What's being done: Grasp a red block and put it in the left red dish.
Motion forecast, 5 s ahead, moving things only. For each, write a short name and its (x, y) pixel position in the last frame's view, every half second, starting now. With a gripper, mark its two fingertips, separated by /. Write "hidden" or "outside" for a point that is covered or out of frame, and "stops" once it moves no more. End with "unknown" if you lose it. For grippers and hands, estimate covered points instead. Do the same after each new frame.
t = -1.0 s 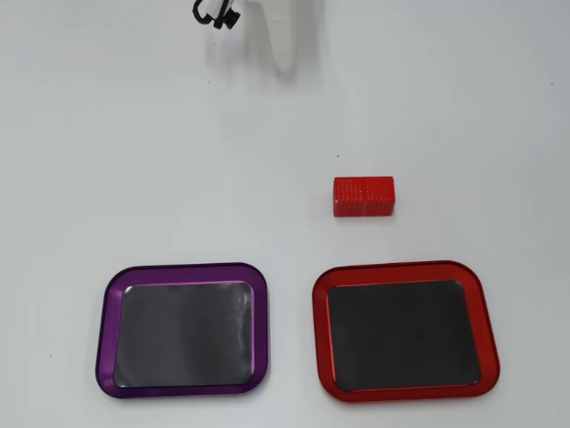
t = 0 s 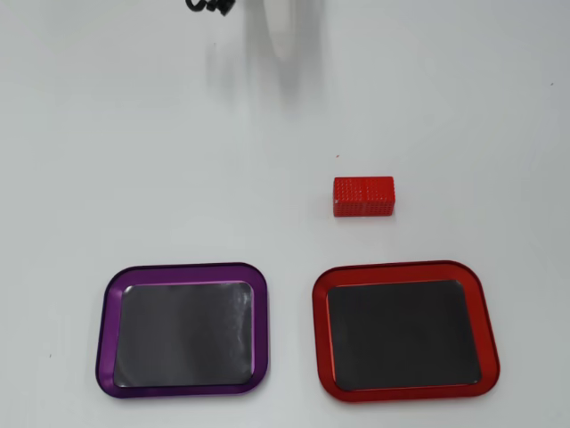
red block: (364, 196) (364, 196) (364, 196) (364, 196) (360, 185) (356, 175) (378, 123) (416, 45) (443, 227) (440, 296) (431, 336)
gripper: (277, 46)/(277, 47) (332, 40)/(341, 58) (367, 124)/(381, 166) (359, 157)/(369, 199) (356, 162)/(369, 203) (355, 164)/(359, 179) (355, 151)/(357, 158) (412, 71)/(416, 68) (438, 224)/(441, 225) (434, 292)/(438, 296) (419, 272)/(428, 287)

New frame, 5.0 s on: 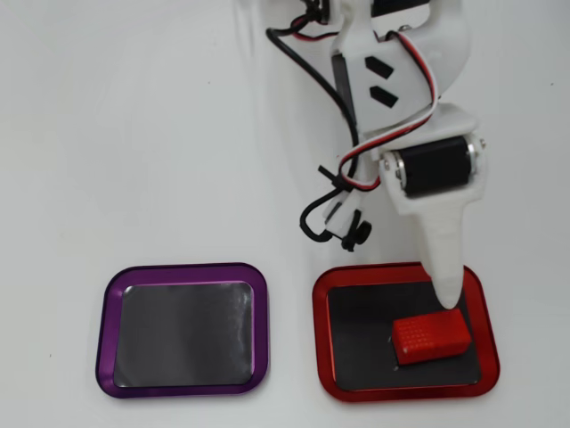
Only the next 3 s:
red block: (431, 336) (435, 343) (439, 350) stops
gripper: (419, 272)/(428, 287) (423, 219)/(438, 242) outside outside (270, 37)/(266, 42) (273, 71)/(271, 78) (274, 64)/(273, 64)

